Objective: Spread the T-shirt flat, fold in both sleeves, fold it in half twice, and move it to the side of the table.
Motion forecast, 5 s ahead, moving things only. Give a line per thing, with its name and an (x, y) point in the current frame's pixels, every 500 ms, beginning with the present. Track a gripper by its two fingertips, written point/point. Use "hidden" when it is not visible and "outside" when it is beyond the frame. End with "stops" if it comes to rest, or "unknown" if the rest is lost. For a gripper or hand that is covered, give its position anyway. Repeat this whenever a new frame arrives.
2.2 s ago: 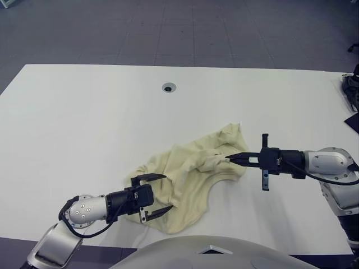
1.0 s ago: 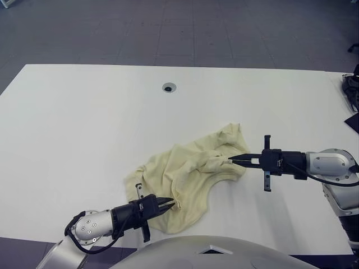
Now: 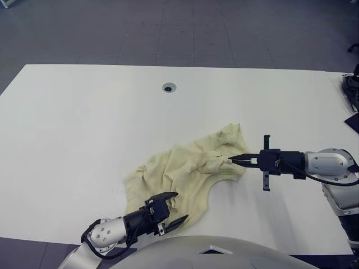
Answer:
pale yellow T-shirt: (185, 178) (185, 178) (185, 178) (185, 178) (185, 178) (185, 178) (184, 178) (183, 171) (181, 146) (180, 149) (180, 150)
left gripper: (179, 193)/(188, 215) (177, 195)/(181, 203) (178, 194)/(180, 198) (176, 190)/(182, 200) (173, 193)/(184, 210) (178, 200)/(184, 210) (175, 191)/(176, 194) (144, 135)/(146, 138) (117, 98)/(119, 100) (120, 107)/(122, 111) (127, 122)/(134, 136)
right gripper: (228, 158)/(231, 161) (227, 159)/(231, 162) (227, 159)/(231, 162) (227, 159)/(231, 163) (227, 159)/(230, 163) (227, 160)/(230, 163) (227, 154)/(231, 157) (232, 118)/(234, 121) (232, 63)/(231, 67) (211, 78)/(210, 83) (221, 101)/(220, 115)

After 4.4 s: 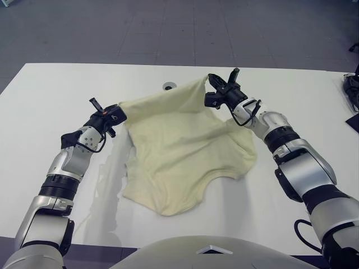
pale yellow T-shirt: (181, 149) (180, 150) (179, 151) (180, 157) (184, 171) (186, 180) stops
left gripper: (118, 104)/(120, 106) (126, 119)/(131, 131) (133, 134)/(142, 156) (136, 145)/(147, 172) (132, 149)/(141, 176) (126, 151)/(134, 178) (105, 135)/(134, 146) (98, 181)/(124, 172) (100, 190)/(119, 181) (104, 186)/(115, 181) (105, 183)/(108, 182)
right gripper: (209, 74)/(208, 77) (219, 96)/(218, 109) (230, 118)/(228, 141) (233, 141)/(233, 172) (226, 165)/(231, 200) (218, 159)/(218, 198) (246, 96)/(219, 126) (257, 83)/(224, 109) (257, 84)/(224, 109) (256, 85)/(223, 109) (255, 87)/(222, 112)

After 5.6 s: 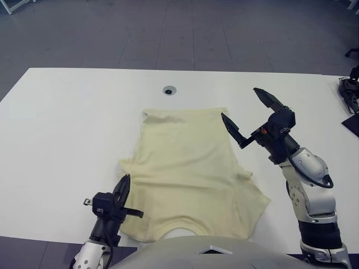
left gripper: (128, 174)/(130, 174) (144, 182)/(146, 184) (160, 190)/(163, 193) (174, 196)/(184, 210) (101, 142)/(130, 150) (75, 121)/(112, 127) (80, 122)/(117, 128) (84, 123)/(120, 130) (93, 127)/(127, 136) (103, 133)/(136, 143) (110, 145)/(133, 163)
right gripper: (254, 88)/(221, 113) (252, 91)/(221, 115) (251, 95)/(220, 118) (259, 107)/(232, 126) (270, 156)/(256, 178) (273, 182)/(266, 200) (271, 192)/(266, 201) (269, 197)/(266, 200) (244, 194)/(242, 197) (222, 196)/(221, 201) (229, 182)/(227, 201)

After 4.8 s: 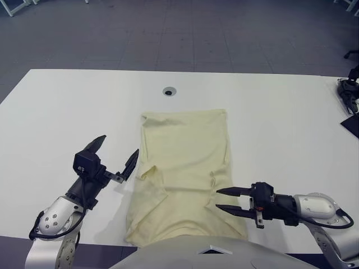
pale yellow T-shirt: (186, 180) (186, 180) (186, 180) (186, 180) (186, 180) (187, 181) (186, 190) (187, 176) (188, 155) (190, 146) (190, 146)
left gripper: (106, 135)/(139, 149) (117, 160)/(124, 186) (128, 191)/(126, 216) (134, 203)/(130, 219) (136, 212)/(134, 217) (131, 214)/(130, 217) (114, 209)/(113, 212) (123, 175)/(122, 179) (138, 136)/(138, 138) (141, 127)/(141, 130) (137, 118)/(146, 124)
right gripper: (216, 191)/(215, 205) (248, 169)/(243, 194) (247, 183)/(250, 210) (239, 207)/(245, 225) (236, 224)/(239, 230) (242, 218)/(244, 224) (258, 209)/(260, 215) (252, 170)/(253, 175) (241, 123)/(241, 128) (237, 111)/(236, 115) (251, 94)/(238, 103)

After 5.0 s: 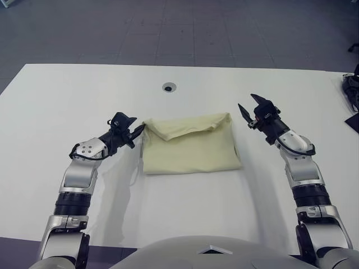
pale yellow T-shirt: (190, 146) (190, 146) (188, 168) (187, 175) (187, 175) (188, 175) (188, 175) (188, 174) (187, 172) (184, 170) (181, 168)
left gripper: (137, 118)/(146, 124) (114, 110)/(137, 122) (143, 144)/(160, 167) (153, 153)/(167, 181) (155, 151)/(167, 179) (155, 151)/(168, 179) (155, 151)/(168, 178) (156, 150)/(168, 177) (156, 149)/(168, 177) (142, 138)/(159, 165) (132, 116)/(158, 144)
right gripper: (251, 94)/(238, 103) (225, 118)/(215, 141) (210, 148)/(207, 180) (207, 152)/(204, 184) (210, 142)/(203, 171) (222, 122)/(205, 149) (211, 115)/(192, 143) (187, 121)/(174, 149) (191, 109)/(175, 134) (217, 108)/(200, 136) (218, 127)/(212, 155)

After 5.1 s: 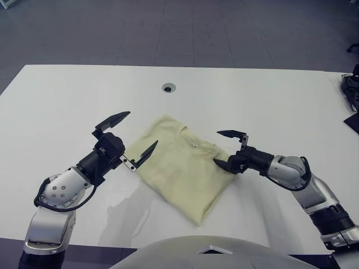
pale yellow T-shirt: (181, 168) (214, 177) (189, 191) (177, 174) (177, 172) (177, 172) (177, 172) (179, 172) (179, 176) (179, 186) (179, 180)
left gripper: (131, 112)/(158, 140) (126, 117)/(153, 145) (137, 122)/(162, 151) (147, 128)/(169, 157) (140, 134)/(158, 165) (138, 166)/(146, 195) (141, 190)/(142, 212) (148, 203)/(148, 213) (149, 214)/(148, 217) (132, 208)/(132, 213) (126, 182)/(126, 186)
right gripper: (217, 132)/(213, 159) (246, 150)/(248, 179) (204, 183)/(213, 216) (197, 160)/(200, 190) (214, 128)/(200, 163) (213, 167)/(212, 196) (211, 195)/(217, 217) (212, 199)/(217, 211) (217, 202)/(220, 209) (228, 193)/(230, 199) (218, 163)/(220, 168)

